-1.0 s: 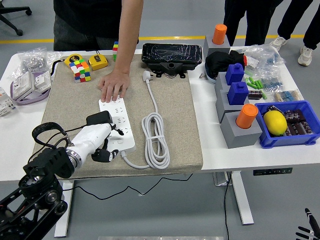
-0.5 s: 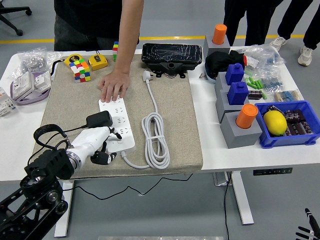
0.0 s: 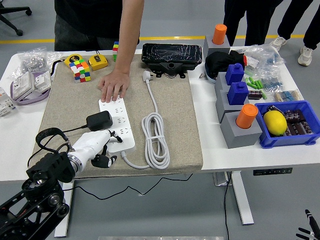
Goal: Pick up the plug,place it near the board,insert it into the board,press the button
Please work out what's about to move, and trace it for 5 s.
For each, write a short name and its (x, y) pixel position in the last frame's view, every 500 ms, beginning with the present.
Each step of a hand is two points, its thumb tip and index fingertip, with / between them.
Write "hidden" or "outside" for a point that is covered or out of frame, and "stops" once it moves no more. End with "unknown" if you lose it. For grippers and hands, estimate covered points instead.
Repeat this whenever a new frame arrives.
black power adapter plug: (99, 121) (99, 121) (99, 121) (99, 121) (99, 121) (99, 121) (99, 121) (99, 120) (99, 120) (97, 114) (89, 108)
left robot hand: (116, 157)/(122, 142) (117, 158)/(122, 143) (113, 122)/(117, 107) (112, 100)/(111, 82) (119, 128)/(104, 93) (113, 133)/(103, 98) (105, 133)/(102, 106) (104, 131)/(102, 109) (105, 130)/(102, 111) (102, 124)/(99, 105) (95, 118)/(91, 99)

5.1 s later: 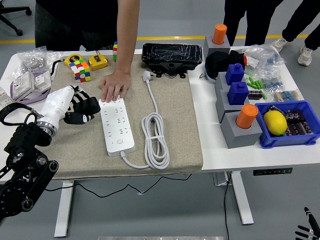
black power adapter plug: (87, 106) (75, 119) (79, 121) (78, 119) (78, 122) stops
left robot hand: (94, 116)/(89, 97) (82, 128)/(77, 110) (85, 130)/(80, 112) (84, 128)/(79, 110) (88, 124)/(79, 108) (78, 97)/(70, 90) (48, 78)/(53, 83) (20, 73)/(32, 75) (17, 71)/(30, 73) (26, 71)/(31, 72) (27, 71)/(29, 72)
right robot hand: (306, 208)/(298, 226) (306, 209)/(298, 227) (306, 208)/(298, 226) (306, 208)/(298, 226) (306, 208)/(298, 227) (306, 209)/(298, 227) (305, 209)/(297, 227) (302, 210)/(295, 228) (299, 208)/(292, 226) (297, 204)/(291, 222) (296, 202)/(290, 220)
human hand: (101, 88)/(103, 101) (97, 49)/(110, 43) outside outside outside outside outside outside outside outside outside

